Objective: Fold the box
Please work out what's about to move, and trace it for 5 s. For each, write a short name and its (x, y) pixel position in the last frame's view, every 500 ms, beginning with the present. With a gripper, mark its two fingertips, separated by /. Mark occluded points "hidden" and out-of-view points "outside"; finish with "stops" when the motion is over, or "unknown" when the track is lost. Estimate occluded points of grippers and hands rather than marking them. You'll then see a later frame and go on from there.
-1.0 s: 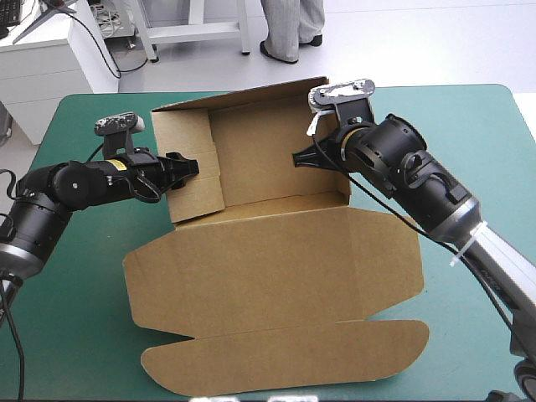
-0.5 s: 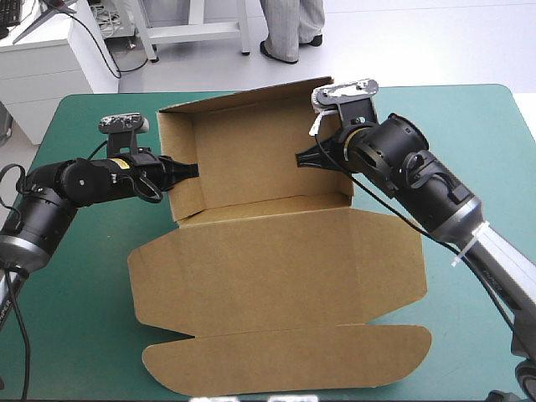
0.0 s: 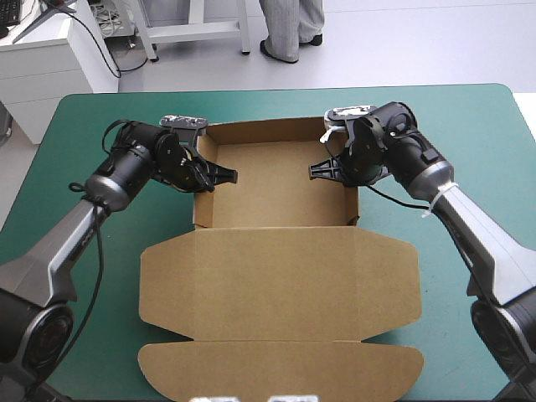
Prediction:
brown cardboard box: (279, 255) (283, 257) (286, 258) (289, 259) (289, 259) (289, 259) (289, 259) (290, 259) (292, 257) (339, 238) (447, 207)
left gripper: (209, 187)/(202, 183) (218, 186)/(205, 180) (227, 186)/(207, 178) (226, 192)/(203, 181) (194, 219)/(175, 198) (161, 246)/(147, 215) (147, 287)/(135, 249) (137, 331)/(127, 287) (129, 366)/(120, 317) stops
right gripper: (343, 182)/(351, 179) (339, 183)/(354, 179) (335, 184)/(356, 178) (333, 184)/(358, 175) (340, 179)/(355, 166) (346, 173)/(353, 157) (349, 182)/(354, 170) (350, 194)/(356, 187) (352, 199)/(359, 196) (399, 179)/(406, 176) (521, 157)/(528, 155)

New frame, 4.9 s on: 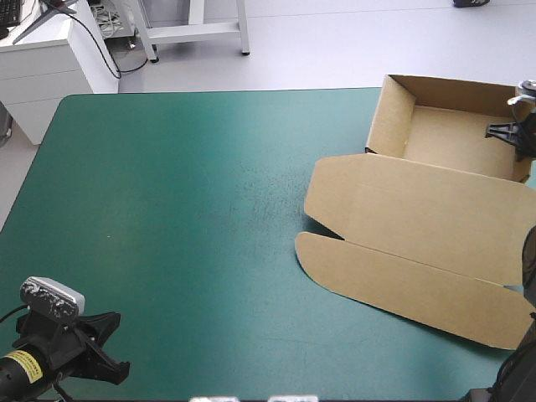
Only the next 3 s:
brown cardboard box: (444, 205) (455, 211) (467, 216) stops
left gripper: (129, 364)/(120, 315) (129, 365)/(120, 315) (130, 365)/(121, 316) (130, 360)/(121, 310) (130, 350)/(119, 298) (131, 359)/(120, 302) (132, 379)/(124, 315)
right gripper: (519, 160)/(527, 158) (525, 147)/(531, 147) (530, 135)/(534, 136) (477, 134)/(494, 118) (415, 198)/(435, 172) (406, 269)/(424, 229) (416, 338)/(436, 278)

